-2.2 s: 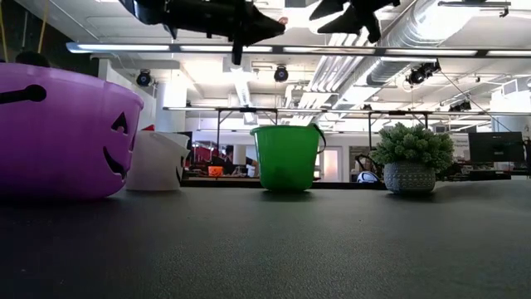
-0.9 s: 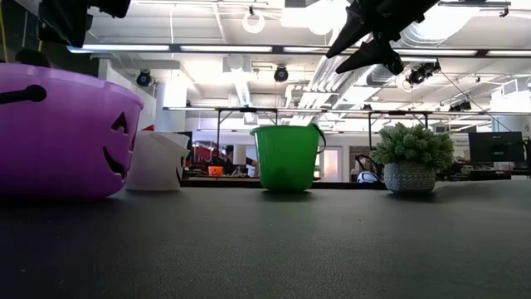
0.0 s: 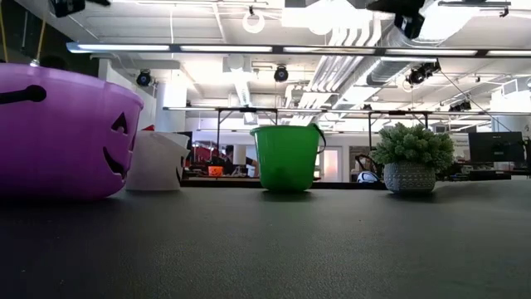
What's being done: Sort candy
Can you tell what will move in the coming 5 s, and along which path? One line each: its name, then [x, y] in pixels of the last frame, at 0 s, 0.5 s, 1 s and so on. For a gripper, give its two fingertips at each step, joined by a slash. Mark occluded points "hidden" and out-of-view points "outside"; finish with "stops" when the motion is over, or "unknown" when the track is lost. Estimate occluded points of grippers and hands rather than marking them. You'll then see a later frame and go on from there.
right gripper: [363, 0]/[366, 7] [382, 0]/[377, 22] [391, 37]/[384, 62] [394, 69]/[388, 93] [391, 121]/[394, 140] [392, 125]/[395, 143] [393, 119]/[396, 137] [401, 87]/[399, 107] [408, 55]/[403, 77] [407, 61]/[403, 83] [407, 62]/[403, 83]

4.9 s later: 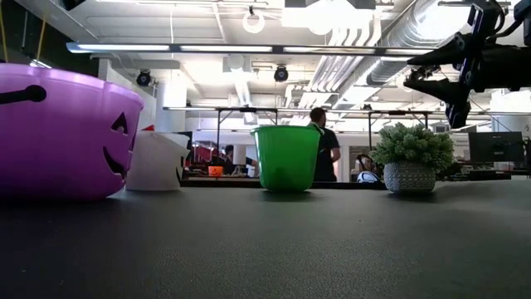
left gripper: outside [118, 8]/[125, 22] [89, 3]/[104, 15] [100, 21]/[113, 38] [100, 35]/[112, 52] stops

